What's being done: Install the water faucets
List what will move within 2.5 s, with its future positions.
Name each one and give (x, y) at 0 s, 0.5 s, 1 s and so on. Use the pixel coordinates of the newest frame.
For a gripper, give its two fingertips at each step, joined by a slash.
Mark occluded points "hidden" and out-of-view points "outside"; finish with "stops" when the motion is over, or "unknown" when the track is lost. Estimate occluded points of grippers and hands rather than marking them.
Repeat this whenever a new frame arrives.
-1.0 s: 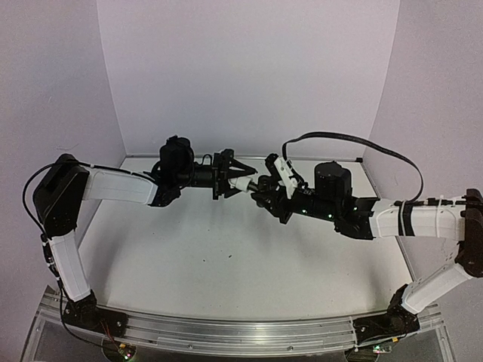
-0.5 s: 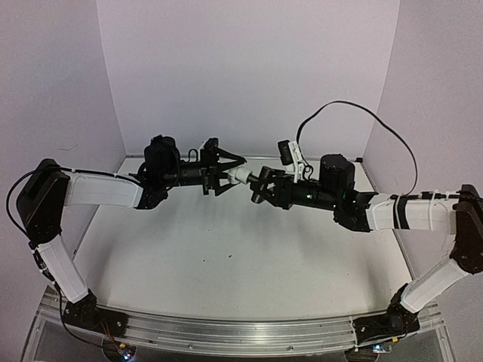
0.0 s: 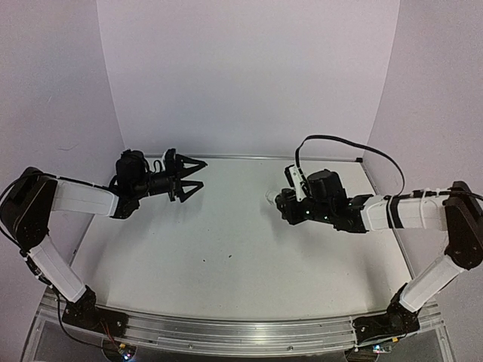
left gripper: (207, 164)/(203, 184) (207, 164)/(203, 184) (205, 167)/(201, 187) (205, 167)/(201, 187) (202, 164)/(198, 183) (158, 121)/(155, 118)
right gripper: (275, 200)/(281, 193) (275, 199)/(281, 201) (272, 194)/(280, 199) (278, 194)/(288, 202) (292, 186)/(302, 199) (343, 133)/(345, 129)

